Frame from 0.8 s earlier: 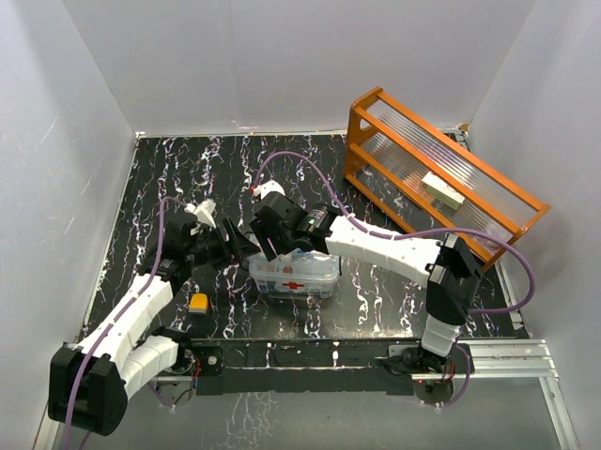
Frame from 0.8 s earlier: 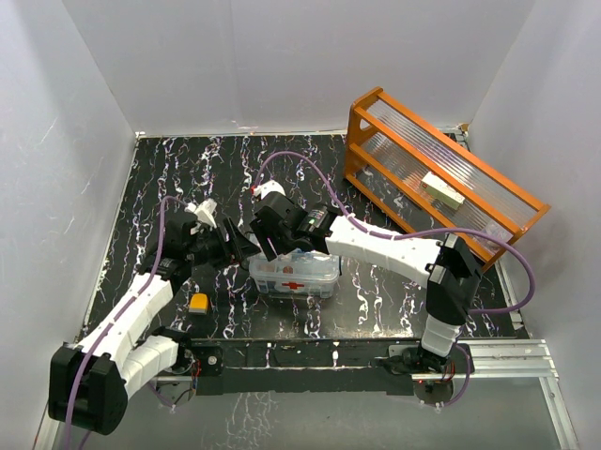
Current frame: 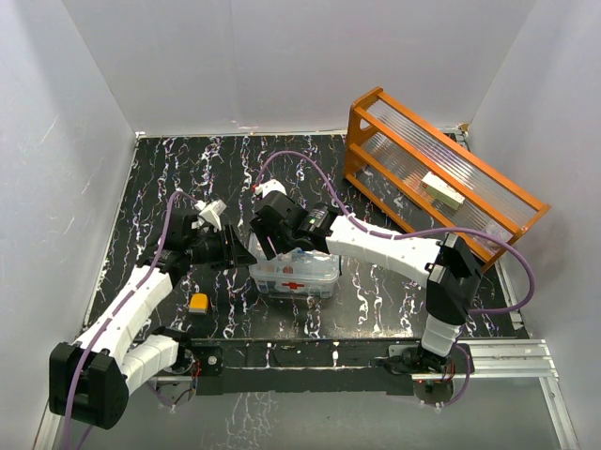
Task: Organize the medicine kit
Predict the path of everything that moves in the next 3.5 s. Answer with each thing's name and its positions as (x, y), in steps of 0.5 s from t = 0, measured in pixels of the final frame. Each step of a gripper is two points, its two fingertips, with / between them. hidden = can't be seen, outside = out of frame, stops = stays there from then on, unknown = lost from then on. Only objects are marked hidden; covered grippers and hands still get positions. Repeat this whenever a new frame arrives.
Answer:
clear plastic first-aid box: (294, 258) (294, 258) (294, 258) (293, 257) (293, 250) (292, 239) stops
robot's left gripper: (249, 263)/(256, 261) (248, 262)/(255, 261) (234, 246)/(254, 243) (243, 248)/(261, 243) (253, 243)/(263, 238) (242, 225)/(266, 216) (199, 209)/(231, 209) (159, 218)/(197, 223)
robot's right gripper: (268, 249)/(289, 238) (268, 248)/(289, 238) (286, 226)/(312, 221) (326, 241)/(353, 246) (324, 237)/(339, 240) (320, 218)/(346, 222) (368, 206)/(403, 209) (413, 210)/(456, 215)

